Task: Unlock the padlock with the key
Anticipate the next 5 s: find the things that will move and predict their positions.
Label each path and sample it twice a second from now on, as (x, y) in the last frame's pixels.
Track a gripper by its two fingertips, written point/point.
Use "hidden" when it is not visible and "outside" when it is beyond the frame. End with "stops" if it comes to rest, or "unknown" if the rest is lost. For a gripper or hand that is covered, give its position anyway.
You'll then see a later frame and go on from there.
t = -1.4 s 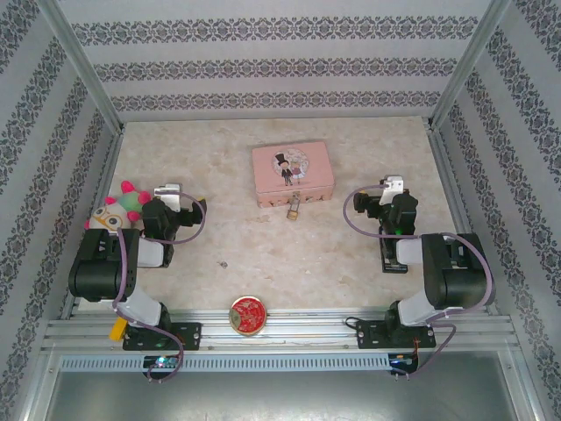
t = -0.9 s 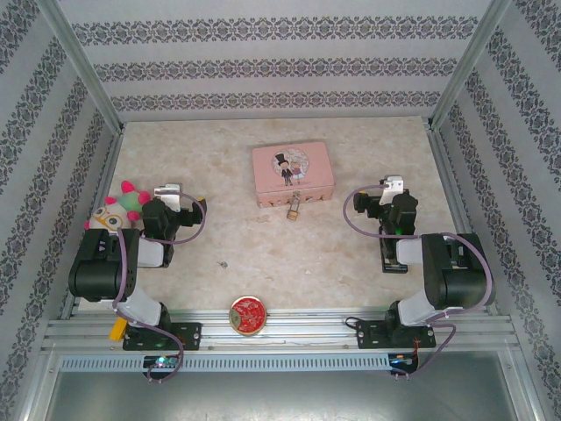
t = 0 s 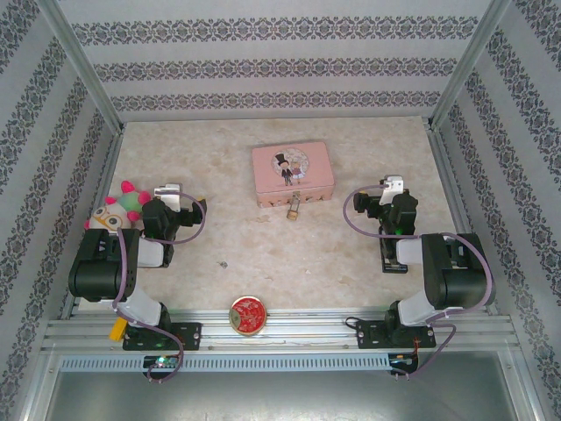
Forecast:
robot's left gripper: (172, 196)/(200, 198) (165, 190)/(195, 191) (155, 191)/(184, 186) (154, 209)/(176, 193) (141, 219)/(165, 199) (139, 223)/(164, 203) (137, 223)/(163, 203) (137, 223)/(163, 203) (137, 223)/(163, 203) (138, 223)/(164, 203) (154, 222)/(178, 204)
robot's right gripper: (362, 189)/(391, 189) (367, 187)/(396, 188) (358, 173)/(390, 172) (291, 211)/(317, 197) (251, 245)/(261, 237) (231, 255)/(238, 249) (222, 264)/(228, 257) (221, 268)/(229, 260) (220, 269)/(226, 263) (235, 262)/(235, 261) (261, 247)/(261, 247)

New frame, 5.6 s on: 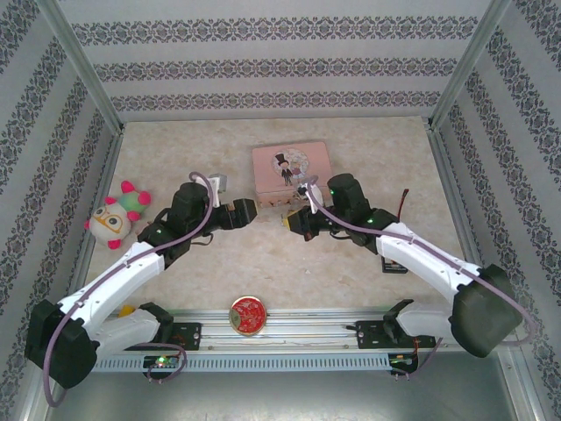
small metal key: (284, 221) (282, 220) (282, 220) (281, 220) (276, 222) (270, 221) (263, 214) (255, 208) (255, 203) (255, 209) (252, 208)
robot's left gripper: (234, 208)/(256, 207) (266, 203)/(275, 208) (275, 212)/(280, 215) (276, 211)/(281, 214) (279, 213)/(279, 213) (272, 210)/(272, 210) (275, 209)/(275, 209) (259, 198)/(259, 198) (251, 196)/(251, 195) (250, 202)/(250, 202) (249, 203)/(249, 203)
robot's right gripper: (285, 221)/(285, 221) (283, 220)/(283, 220) (282, 219)/(282, 219) (281, 220)/(281, 220) (279, 220)/(279, 220) (281, 220)/(289, 211) (283, 216)/(287, 210) (286, 214)/(296, 206) (285, 217)/(294, 207) (263, 220)/(270, 210) (250, 215)/(257, 205)

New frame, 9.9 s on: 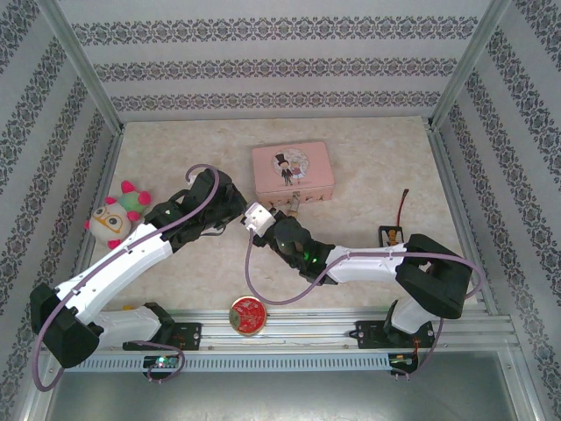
robot's left gripper: (242, 202)/(242, 202) (241, 203)/(245, 200) (213, 200)/(238, 183) (241, 187)/(266, 187) (269, 196)/(282, 201) (276, 204)/(282, 208) (282, 204)/(282, 204) (276, 198)/(276, 198) (280, 191)/(280, 191) stops
robot's right gripper: (247, 209)/(250, 206) (248, 208)/(248, 208) (264, 202)/(264, 202) (278, 213)/(278, 213) (278, 222)/(278, 222) (279, 220)/(279, 220) (280, 218)/(280, 218) (290, 207)/(292, 203) (290, 194)/(292, 194) (285, 197)/(286, 196) (281, 198)/(282, 198)

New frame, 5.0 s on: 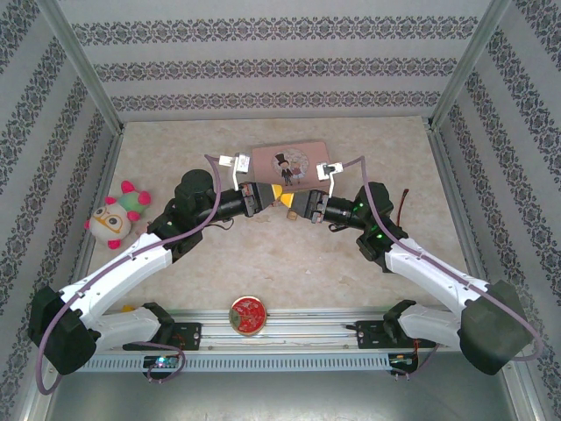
small metal key: (280, 199) (291, 199) (302, 199) (316, 204) (337, 228) (345, 234) (346, 234) (345, 231) (344, 228) (338, 229) (333, 230)
pink tin box: (293, 174) (293, 174) (293, 174) (293, 174) (293, 174) (293, 174) (293, 174) (293, 174) (293, 174) (280, 180) (267, 186)
robot's left gripper: (281, 189)/(281, 189) (280, 188)/(280, 188) (268, 183)/(280, 181) (267, 189)/(295, 186) (276, 211)/(303, 214) (281, 211)/(303, 214) (280, 212)/(302, 216) (280, 208)/(296, 210) (285, 208)/(296, 209) (288, 207)/(295, 208) (271, 217)/(279, 216)
robot's right gripper: (281, 198)/(282, 198) (282, 197)/(282, 197) (291, 193)/(291, 193) (324, 212)/(324, 212) (343, 237)/(343, 237) (348, 239)/(348, 239) (349, 240)/(349, 240) (347, 236)/(347, 236) (347, 233)/(347, 233) (346, 232)/(346, 233) (336, 235)/(336, 235)

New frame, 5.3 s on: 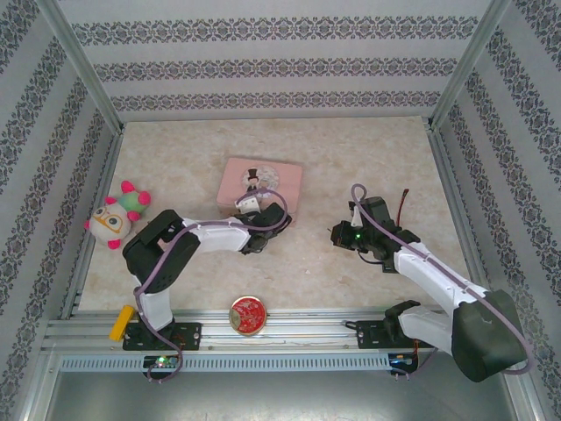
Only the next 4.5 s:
small metal key: (330, 231) (318, 237) (306, 243) (299, 241) (304, 234) (303, 229) (304, 232) (304, 233) (301, 232) (299, 229)
robot's left gripper: (253, 227)/(260, 225) (262, 232)/(269, 228) (269, 230)/(275, 226) (289, 224)/(295, 220) (289, 224)/(295, 220) (290, 223)/(295, 218) stops
robot's right gripper: (333, 235)/(333, 235) (323, 240)/(323, 240) (309, 246)/(309, 246) (302, 245)/(302, 245) (307, 238)/(307, 238) (305, 233)/(305, 233) (308, 237)/(308, 237) (304, 239)/(304, 239) (304, 236)/(305, 236) (302, 232)/(302, 232)

